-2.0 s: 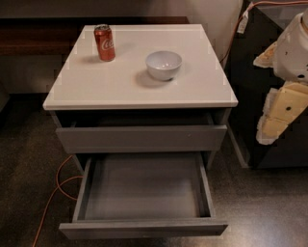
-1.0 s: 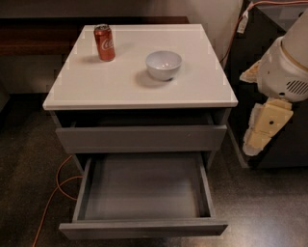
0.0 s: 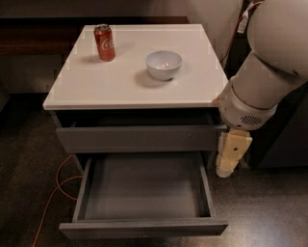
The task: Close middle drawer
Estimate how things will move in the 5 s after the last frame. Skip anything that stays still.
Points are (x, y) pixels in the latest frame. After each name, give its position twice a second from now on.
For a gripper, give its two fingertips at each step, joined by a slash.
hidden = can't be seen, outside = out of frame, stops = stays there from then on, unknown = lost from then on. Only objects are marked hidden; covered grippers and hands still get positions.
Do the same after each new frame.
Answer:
robot gripper: (213, 102)/(222, 174) (203, 113)/(212, 183) (202, 113)/(212, 184) (189, 125)/(199, 191) (178, 134)/(189, 197) (164, 154)/(172, 196) (154, 180)/(157, 187) (148, 194)/(150, 199) (141, 205)/(144, 209) (135, 215)/(137, 219) (129, 222)/(131, 226)

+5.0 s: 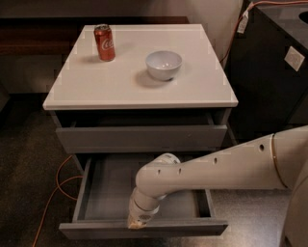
gray drawer: (144, 196) (144, 196) (144, 196) (144, 196) (144, 196) (144, 193) (144, 190) (144, 184) (144, 179) (144, 175) (144, 170)
robot gripper: (129, 222)/(131, 226) (125, 227)/(128, 231) (122, 230)/(125, 234) (121, 232)/(123, 236) (120, 232)/(123, 236) (123, 228)/(126, 232) (129, 222)/(132, 226) (133, 214)/(136, 218) (136, 205)/(139, 209) (137, 198)/(139, 201) (135, 190)/(138, 193)

